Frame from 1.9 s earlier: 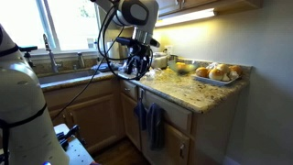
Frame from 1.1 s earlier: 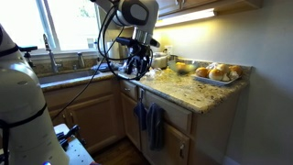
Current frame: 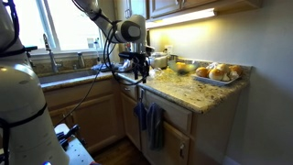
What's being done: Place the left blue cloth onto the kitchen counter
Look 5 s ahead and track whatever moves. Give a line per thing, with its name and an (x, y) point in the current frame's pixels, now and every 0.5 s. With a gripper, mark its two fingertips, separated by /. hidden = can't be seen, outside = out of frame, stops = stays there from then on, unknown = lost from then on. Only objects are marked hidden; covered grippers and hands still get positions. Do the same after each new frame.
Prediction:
gripper: (145, 83)/(137, 80) (146, 85)/(138, 82) (146, 89)/(140, 86) (142, 94)/(136, 90) (140, 95)/(134, 91) (137, 98)/(130, 94) (135, 101)/(130, 97) (137, 103)/(131, 98) (136, 105)/(130, 100) (136, 105)/(131, 100) (134, 105)/(128, 101)

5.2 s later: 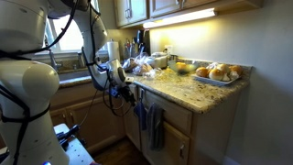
small blue cloth: (141, 115) (141, 115) (141, 115) (141, 115) (141, 115) (141, 114) (140, 113) (137, 112) (135, 111) (133, 109) (133, 107)
gripper: (134, 105)/(128, 102) (136, 108)/(130, 104) (139, 110)/(133, 108) (142, 112)/(137, 108) (142, 112)/(137, 109) (143, 110)/(140, 108) (139, 107)/(139, 106) (136, 103)/(135, 103) (133, 103)/(132, 102) (133, 100)/(132, 100) (132, 96)/(132, 96)

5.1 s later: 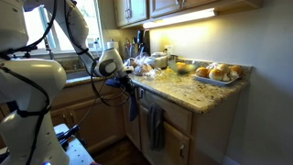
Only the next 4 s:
small blue cloth: (133, 106) (135, 103) (140, 97) (144, 88) (148, 82) (153, 82) (155, 81) (157, 81) (160, 83)
gripper: (133, 96)/(132, 95) (134, 91)/(133, 91) (139, 85)/(138, 85) (146, 76)/(145, 76) (152, 68)/(151, 68) (159, 69)/(159, 69) (162, 68)/(161, 68) (163, 70)/(162, 70) (167, 69)/(161, 70)

